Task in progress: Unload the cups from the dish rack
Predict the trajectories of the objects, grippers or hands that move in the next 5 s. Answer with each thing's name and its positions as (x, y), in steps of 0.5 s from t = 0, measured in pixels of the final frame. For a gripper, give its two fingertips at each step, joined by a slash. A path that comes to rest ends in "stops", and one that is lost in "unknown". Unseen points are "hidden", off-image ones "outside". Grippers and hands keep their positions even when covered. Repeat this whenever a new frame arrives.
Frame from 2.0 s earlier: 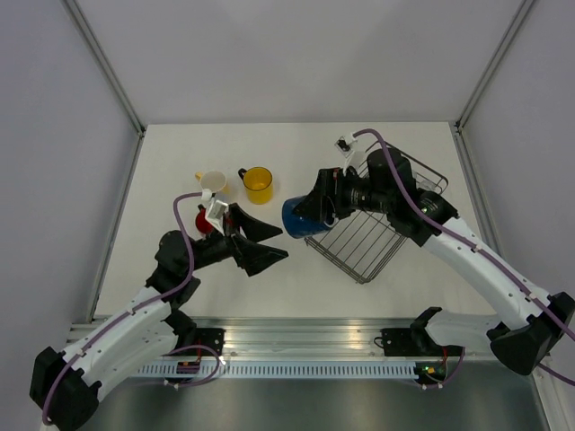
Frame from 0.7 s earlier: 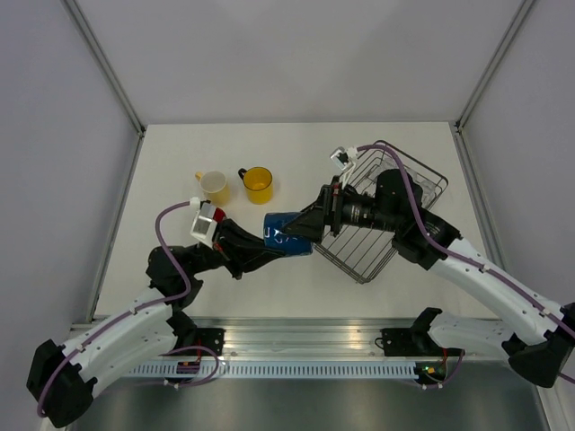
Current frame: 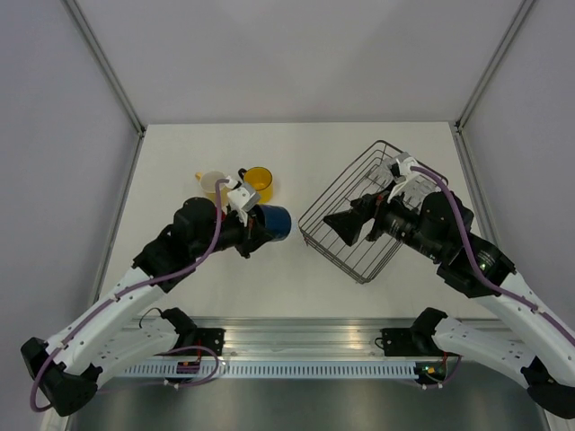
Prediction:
dark blue mug: (271, 223) (264, 242) (261, 236) (258, 227) (256, 220) stops
robot's left gripper: (275, 233)/(275, 233) (264, 252)/(264, 252) (262, 245)/(262, 245) (262, 236)/(262, 236) (262, 227)/(263, 231) (260, 219)/(267, 234) (221, 186)/(250, 204) (174, 198)/(210, 195) (180, 224)/(214, 224) (190, 223)/(223, 224) (195, 224)/(227, 226)
robot's right gripper: (326, 217)/(350, 202) (340, 223)/(365, 206) (340, 231)/(364, 212) (342, 233)/(367, 212) (343, 233)/(367, 213) (342, 229)/(369, 211) (352, 208)/(387, 203) (372, 188)/(406, 193) (377, 157)/(406, 163) (377, 157)/(402, 161) (379, 167)/(397, 169)

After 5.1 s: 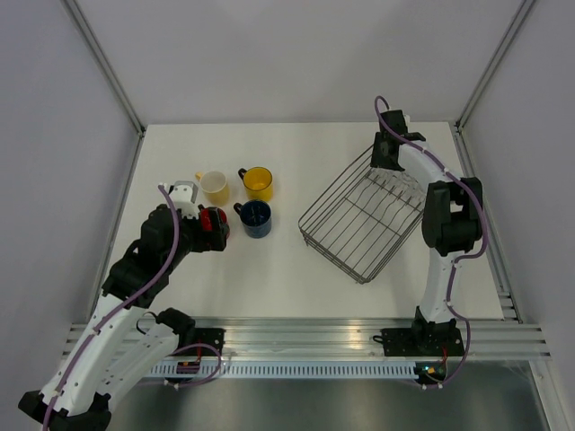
clear glass cup: (388, 172) (387, 165) (352, 160) (303, 191) (267, 215) (249, 217) (235, 214) (228, 239) (227, 257) stops
robot's left gripper: (195, 224)/(227, 226) (197, 225)/(229, 227) (207, 223)/(236, 228) (231, 220)/(252, 233) (254, 219)/(258, 237) (256, 232)/(256, 232) (237, 220)/(237, 220) (226, 247)/(226, 247) (229, 262)/(229, 262) (224, 254)/(232, 253) (201, 235)/(232, 236)
robot's right gripper: (380, 166)/(396, 169) (382, 159)/(398, 162) (354, 152)/(371, 154) (299, 188)/(308, 187) (266, 220)/(271, 215) (262, 225)/(266, 216) (292, 210)/(317, 203) (305, 216)/(333, 208) (314, 215)/(343, 205) (315, 214)/(345, 203) (340, 186)/(373, 188)

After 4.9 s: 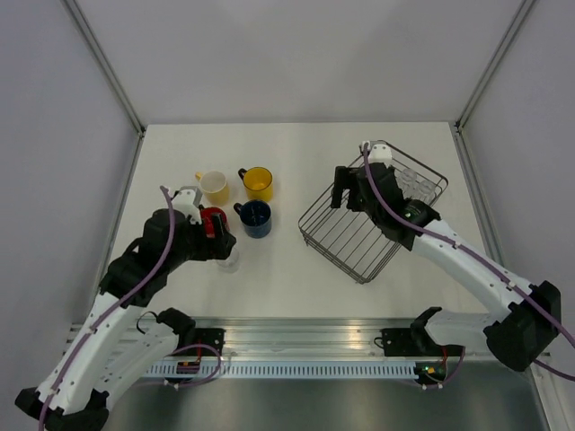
clear glass cup: (405, 182) hidden (405, 182) (405, 182) (405, 182) (405, 182) (396, 169) (358, 155) (305, 182) (276, 202) (257, 219)
robot's left gripper: (205, 238)/(234, 239) (187, 228)/(219, 230) (176, 229)/(208, 229) (180, 230)/(212, 231) (181, 230)/(213, 231) (182, 230)/(214, 232) (182, 230)/(214, 232) (195, 227)/(225, 233) (244, 222)/(259, 237) (258, 218)/(263, 237) (259, 229)/(259, 230)
robot's right gripper: (334, 191)/(366, 191) (378, 164)/(408, 173) (398, 157)/(425, 169) (398, 165)/(421, 174) (397, 171)/(418, 179) (397, 175)/(412, 181) (401, 152)/(418, 159) (357, 149)/(373, 153) (303, 176)/(313, 177) (276, 199)/(284, 197) (255, 221)/(261, 215)

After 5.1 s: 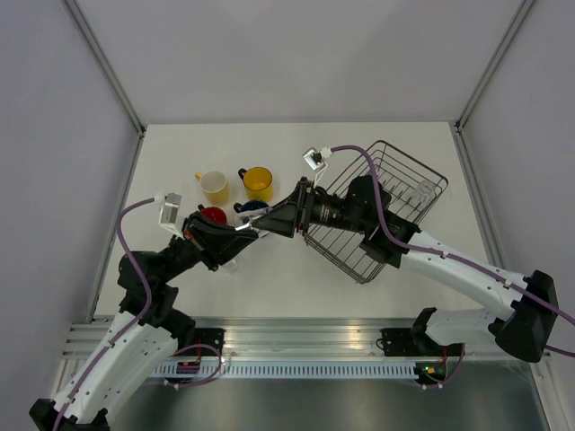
clear glass cup: (254, 222) (253, 219) (254, 225) (255, 242) hidden hidden hidden (252, 260) stops
robot's left gripper: (258, 230)/(258, 231) (258, 230)/(258, 230) (257, 231)/(258, 231) (260, 257)/(261, 258) (263, 259)/(264, 259) (266, 259)/(266, 260) (262, 264)/(263, 265) (256, 264)/(270, 271) (239, 235)/(269, 244) (193, 229)/(228, 231) (201, 239)/(234, 244)
robot's right gripper: (255, 221)/(260, 215) (267, 211)/(288, 202) (313, 204)/(345, 198) (330, 211)/(364, 205) (332, 215)/(365, 209) (335, 217)/(368, 210) (335, 218)/(368, 210) (334, 218)/(367, 211) (359, 202)/(392, 203) (398, 179)/(428, 190) (411, 171)/(438, 181)

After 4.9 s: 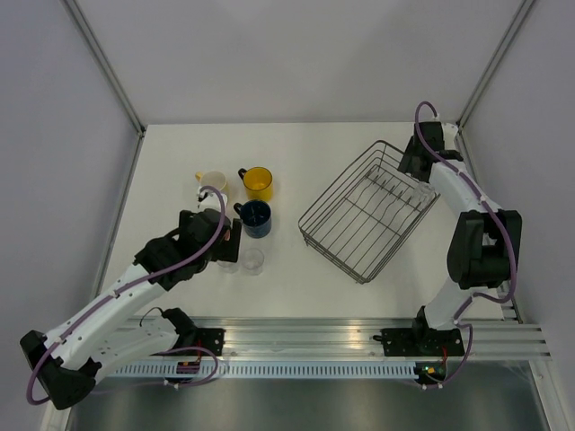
clear glass cup: (423, 193) (423, 193) (423, 193) (422, 190) hidden (314, 182) (265, 208) (235, 233) (233, 235) (253, 234) (266, 238)
robot's left gripper: (199, 239)/(232, 244) (205, 240)/(238, 246) (207, 240)/(240, 247) (208, 239)/(240, 247) (208, 238)/(240, 246) (205, 229)/(236, 237) (219, 232)/(240, 253) (237, 248)/(241, 258) (238, 250)/(238, 251) (254, 244)/(254, 244) (267, 243)/(267, 243)
robot's right gripper: (411, 171)/(437, 181) (413, 178)/(438, 186) (412, 184)/(436, 191) (413, 188)/(429, 193) (407, 172)/(424, 177) (345, 164)/(359, 166) (264, 203)/(272, 201) (239, 232)/(241, 225) (238, 237)/(239, 228) (258, 224)/(278, 211) (330, 202)/(363, 198)

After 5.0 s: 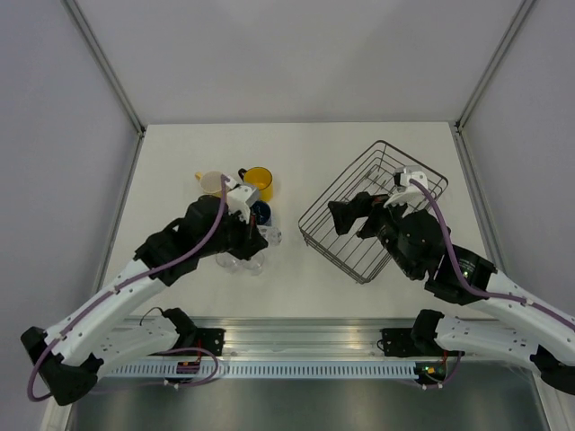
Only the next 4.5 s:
clear glass cup: (266, 237) (274, 257) hidden (279, 260) stops
robot's left gripper: (267, 243)/(267, 243) (280, 266)/(280, 266) (285, 266)/(285, 266) (286, 268)/(288, 269) (280, 252)/(299, 267) (233, 214)/(265, 219) (171, 210)/(206, 203) (139, 231)/(177, 229) (125, 249)/(163, 249) (128, 249)/(166, 252)
robot's right gripper: (331, 202)/(363, 198) (352, 209)/(387, 207) (348, 214)/(383, 211) (348, 215)/(383, 211) (348, 215)/(383, 211) (364, 214)/(401, 213) (382, 211)/(420, 214) (399, 214)/(438, 214) (418, 223)/(458, 223) (408, 221)/(447, 219)

